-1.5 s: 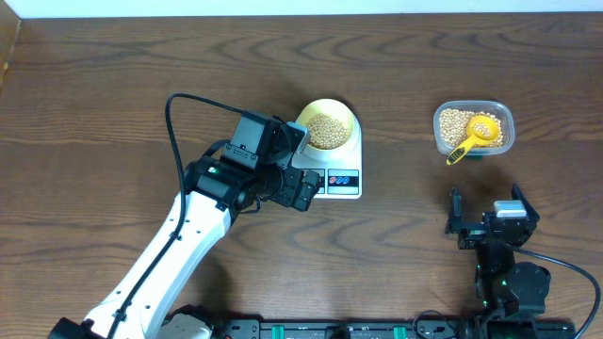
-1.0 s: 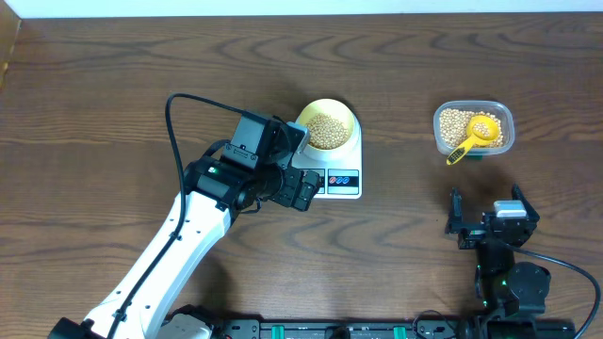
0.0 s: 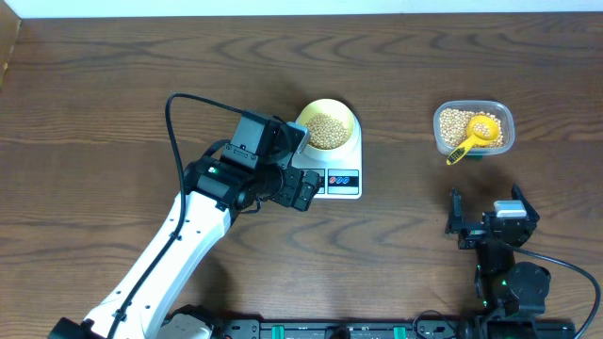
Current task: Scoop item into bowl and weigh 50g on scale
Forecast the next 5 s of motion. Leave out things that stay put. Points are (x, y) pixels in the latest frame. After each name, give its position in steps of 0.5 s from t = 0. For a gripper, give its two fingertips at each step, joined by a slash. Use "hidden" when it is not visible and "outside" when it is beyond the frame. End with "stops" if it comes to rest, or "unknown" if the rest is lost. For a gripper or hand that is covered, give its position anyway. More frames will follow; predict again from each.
robot's left gripper: (279, 169)/(318, 187) (279, 169)/(318, 187) (283, 157)/(322, 175) (255, 106)/(301, 121) (189, 104)/(244, 110) (161, 119)/(218, 121) (145, 148)/(202, 144) (148, 163)/(203, 158) (148, 165)/(203, 161) stops

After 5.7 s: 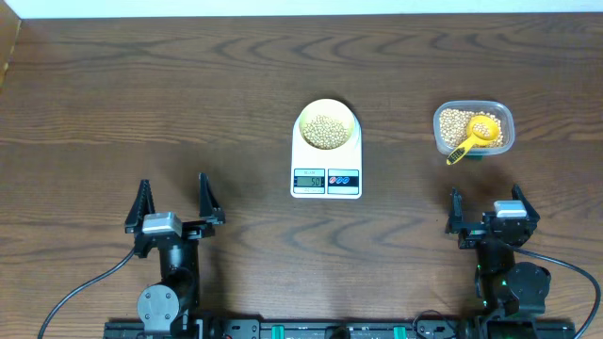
robot's left gripper: (148, 180)/(202, 175) (164, 186)/(214, 183) (176, 191)/(224, 190) (165, 193)/(213, 189) stops

